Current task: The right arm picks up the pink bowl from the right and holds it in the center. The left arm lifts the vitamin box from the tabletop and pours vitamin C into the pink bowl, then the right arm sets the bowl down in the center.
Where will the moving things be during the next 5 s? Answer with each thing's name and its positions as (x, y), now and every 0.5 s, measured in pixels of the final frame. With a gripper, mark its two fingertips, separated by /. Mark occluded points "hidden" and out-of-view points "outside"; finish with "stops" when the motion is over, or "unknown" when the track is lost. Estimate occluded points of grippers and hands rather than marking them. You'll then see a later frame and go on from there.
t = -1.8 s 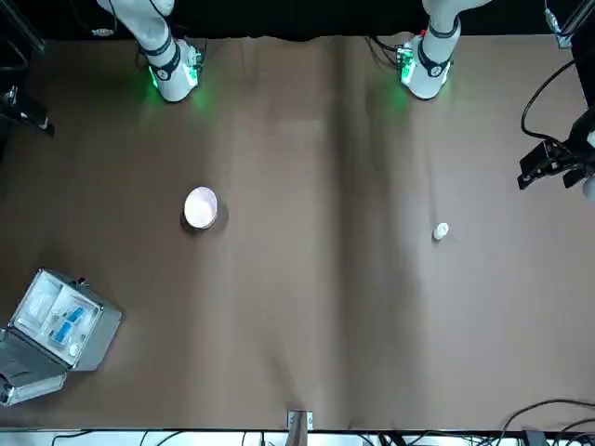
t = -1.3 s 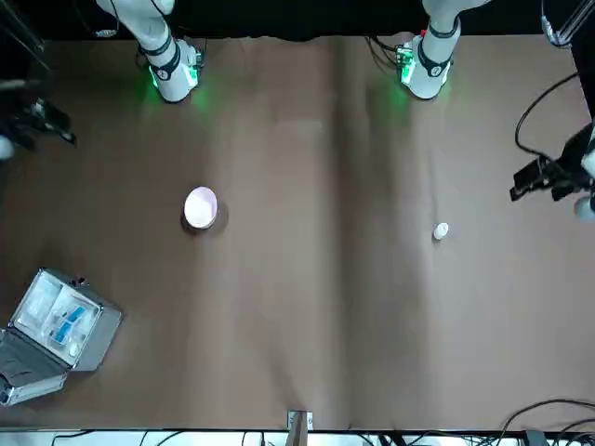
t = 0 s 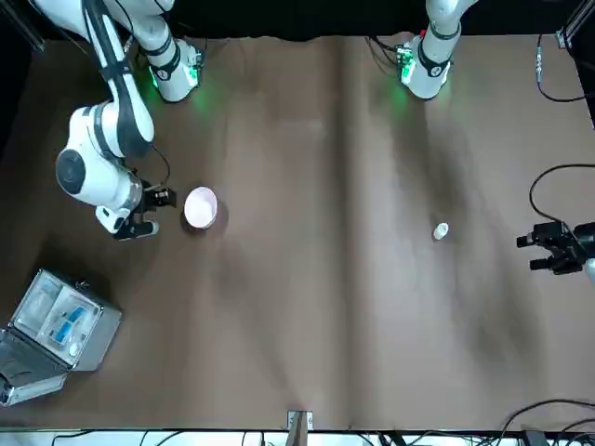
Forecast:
pink bowl: (201, 207) (201, 207) (201, 207) (201, 207) (200, 205) (207, 199) (219, 193) (232, 186) (251, 185) (272, 186) (300, 184)
left gripper: (176, 205)/(176, 194) (183, 207)/(184, 197) (186, 207)/(188, 199) (188, 206)/(190, 199) (189, 204)/(191, 199) (196, 201)/(197, 197) (207, 197)/(208, 193) (218, 193)/(219, 189) (237, 191)/(238, 186) (258, 189)/(258, 183) (285, 187)/(286, 181)
right gripper: (517, 242)/(530, 266) (501, 240)/(503, 272) (484, 230)/(482, 267) (473, 223)/(471, 260) (463, 219)/(461, 253) (454, 218)/(451, 250) (445, 220)/(442, 249) (437, 221)/(432, 248) (435, 224)/(431, 244) (434, 227)/(431, 239) (435, 234)/(432, 246)

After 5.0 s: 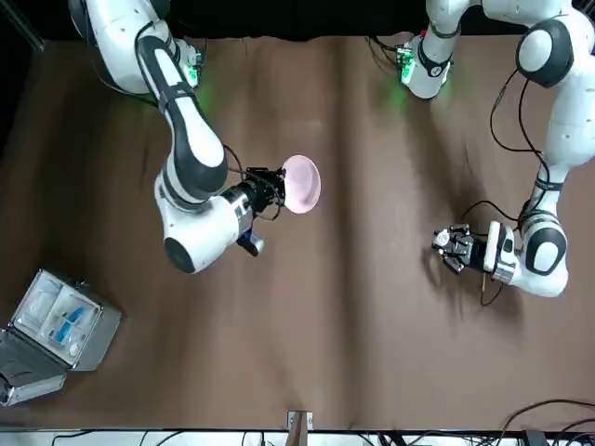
pink bowl: (300, 184) (303, 191) (303, 200) (304, 208) (304, 214) (305, 215) (306, 218) stops
small white vitamin bottle: (442, 239) (422, 242) (400, 244) (372, 237) (348, 229) (332, 222) (323, 219) (317, 218) (313, 218) hidden hidden
left gripper: (285, 187)/(286, 181) (288, 193)/(289, 188) (290, 201)/(291, 195) (291, 207)/(292, 202) (292, 212)/(293, 206) stops
right gripper: (435, 234)/(432, 246) (416, 236)/(412, 249) (394, 238)/(390, 251) (368, 232)/(363, 246) (344, 225)/(340, 239) (331, 218)/(326, 233) (323, 214)/(318, 231) (315, 214)/(317, 230) (309, 215)/(316, 231) (308, 217)/(316, 233) (307, 219)/(317, 235)

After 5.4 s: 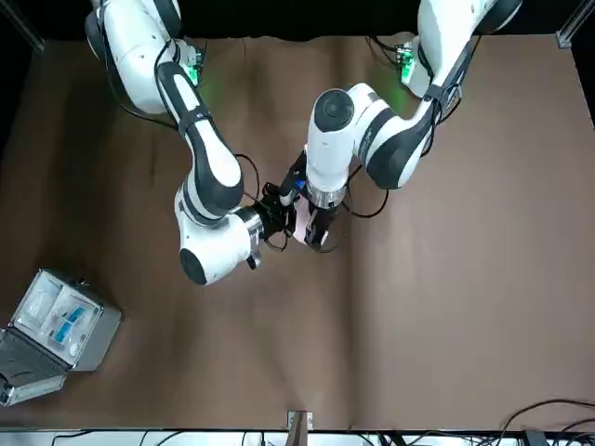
small white vitamin bottle: hidden (316, 229) (317, 229) (317, 230) (316, 229) (316, 227) (316, 225) hidden hidden hidden (401, 250)
right gripper: (306, 221)/(317, 236) (308, 222)/(316, 239) (314, 221)/(314, 242) (318, 221)/(313, 242) (319, 221)/(312, 242) (320, 220)/(312, 241) (320, 218)/(312, 240) (310, 214)/(315, 230) (331, 221)/(335, 238) (360, 230)/(361, 250) (389, 240)/(386, 262)

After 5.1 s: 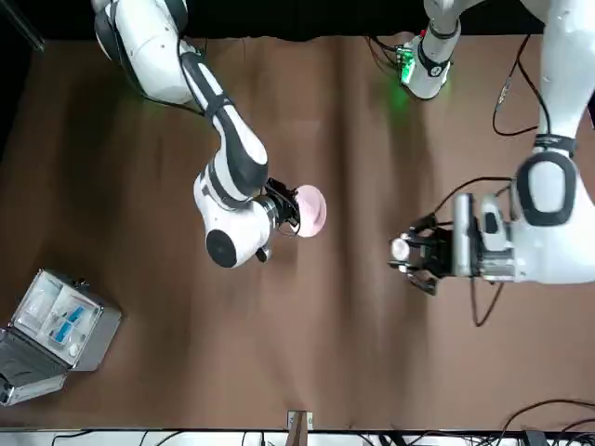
pink bowl: (308, 211) (304, 235) (298, 248) stops
small white vitamin bottle: (401, 250) (438, 261) (451, 260) (453, 253) (442, 254) (434, 255) stops
left gripper: (297, 207)/(298, 202) (295, 229)/(296, 224) (291, 243)/(292, 238) (290, 248)/(291, 243) (289, 248)/(290, 243) (289, 248)/(291, 243) (290, 248)/(292, 243) (290, 249)/(294, 243) (288, 253)/(297, 245) (270, 257)/(279, 248) (236, 250)/(242, 239)
right gripper: (393, 242)/(390, 264) (428, 251)/(427, 272) (440, 252)/(439, 270) (442, 248)/(443, 263) (432, 250)/(433, 264) (425, 250)/(427, 265) (424, 248)/(426, 269) (427, 246)/(430, 274) (451, 242)/(454, 276) (472, 240)/(474, 281) (470, 239)/(472, 277)

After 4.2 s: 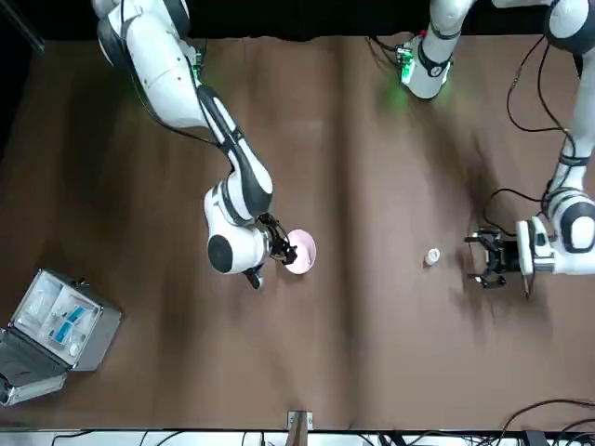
left gripper: (286, 255)/(297, 247) (259, 259)/(267, 248) (220, 243)/(226, 232) (180, 226)/(183, 214) (138, 209)/(139, 198) (89, 195)/(90, 186) (61, 185)/(62, 176) (65, 179)/(66, 171) (65, 178)/(66, 170) (60, 182)/(62, 174) (57, 185)/(59, 177)
right gripper: (465, 240)/(468, 276) (477, 241)/(479, 284) (464, 238)/(466, 272) (449, 235)/(451, 259) (438, 231)/(440, 248) (439, 226)/(443, 245) (451, 209)/(456, 231) (481, 174)/(486, 199) (498, 158)/(501, 184) (502, 159)/(503, 185) (506, 160)/(506, 186)

